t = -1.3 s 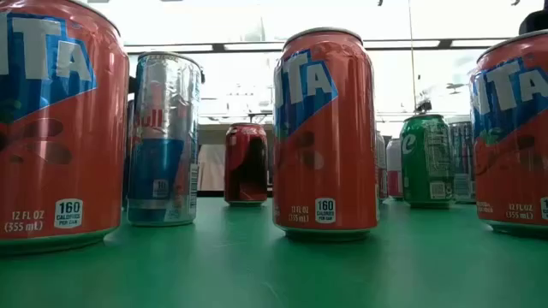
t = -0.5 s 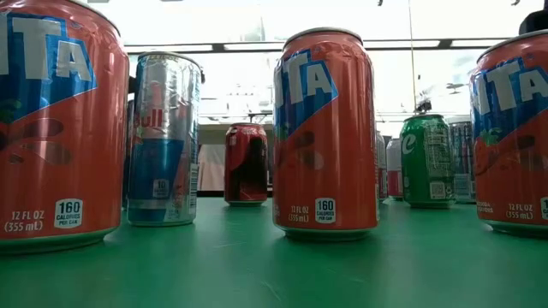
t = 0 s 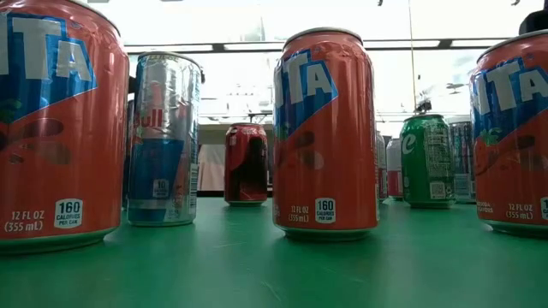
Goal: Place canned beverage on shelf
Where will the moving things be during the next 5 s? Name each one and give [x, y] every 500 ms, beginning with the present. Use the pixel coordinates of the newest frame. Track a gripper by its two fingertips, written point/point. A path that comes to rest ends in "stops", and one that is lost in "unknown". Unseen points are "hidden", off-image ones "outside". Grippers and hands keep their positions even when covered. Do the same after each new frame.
robot's left gripper: [145, 85]/[145, 85] [145, 85]/[145, 85] [145, 85]/[145, 85] [145, 85]/[145, 85] [145, 85]/[145, 85] [145, 83]/[145, 83] [143, 51]/[143, 51] [134, 17]/[134, 17] [139, 10]/[139, 9] [159, 3]/[159, 3] [193, 28]/[193, 28]

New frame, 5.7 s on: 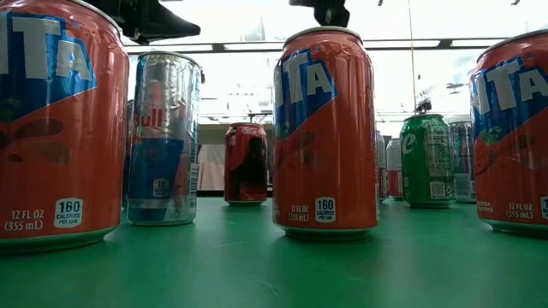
robot's left gripper: [198, 30]/[198, 30] [198, 28]/[198, 28] [199, 26]/[199, 26] [200, 21]/[200, 21] [200, 6]/[200, 6] [194, 10]/[194, 10] stops
robot's right gripper: [294, 6]/[294, 6] [312, 65]/[312, 65] [272, 65]/[272, 65] [251, 52]/[251, 52] [235, 29]/[235, 29] [315, 55]/[315, 55] [346, 69]/[345, 71] [341, 67]/[338, 77] [344, 65]/[339, 80] [340, 73]/[336, 89] [340, 89]/[336, 102]

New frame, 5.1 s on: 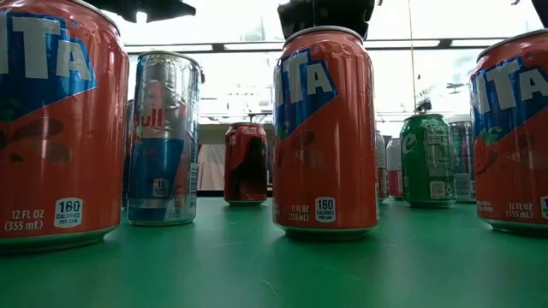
robot's right gripper: [340, 90]/[336, 103] [350, 101]/[344, 111] [351, 107]/[345, 116] [345, 119]/[340, 126] [346, 141]/[342, 145] [340, 126]/[344, 131] [298, 58]/[305, 69] [256, 27]/[270, 32] [258, 33]/[277, 43] [291, 63]/[308, 68] [294, 68]/[312, 73]

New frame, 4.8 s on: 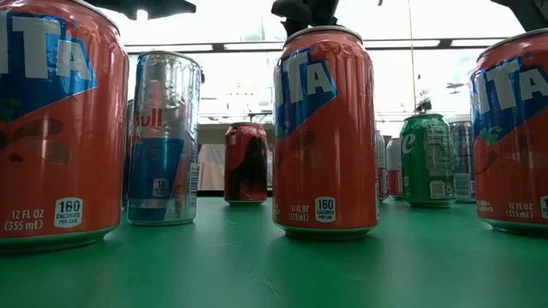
green Sprite can: hidden hidden hidden hidden hidden [281, 93] [280, 94] [280, 94] [280, 94] [280, 94] [269, 94]
robot's right gripper: [293, 67]/[310, 72] [295, 73]/[313, 77] [294, 79]/[313, 83] [293, 80]/[312, 84] [291, 80]/[311, 84] [270, 78]/[292, 85] [266, 80]/[289, 86] [263, 48]/[284, 57] [315, 76]/[324, 73] [305, 88]/[305, 88] [289, 89]/[289, 89]

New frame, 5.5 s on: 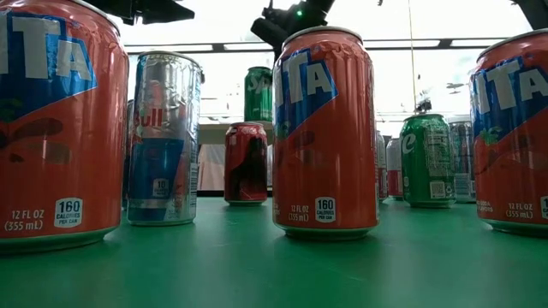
green Sprite can: [259, 94] [259, 94] [259, 94] [252, 94] [243, 95] [241, 95] [241, 96] [240, 96] [239, 97] stops
robot's right gripper: [274, 83]/[274, 83] [287, 81]/[287, 81] [285, 84]/[285, 84] [271, 96]/[271, 96] [254, 100]/[254, 100] [256, 90]/[256, 90] [250, 86]/[250, 86] [240, 94]/[240, 94] [238, 96]/[238, 96] [250, 107]/[250, 107] [244, 104]/[244, 104]

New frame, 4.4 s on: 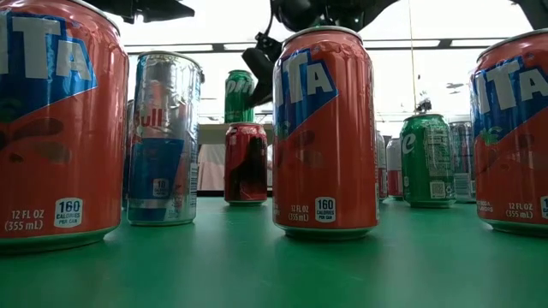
robot's right gripper: [250, 105]/[250, 105] [246, 106]/[246, 106] [237, 103]/[237, 103] [230, 98]/[230, 98] [233, 98]/[233, 98] [233, 96]/[233, 96] [236, 97]/[236, 97] [237, 98]/[237, 98] [230, 94]/[230, 94] [229, 100]/[229, 100] [232, 101]/[232, 101]

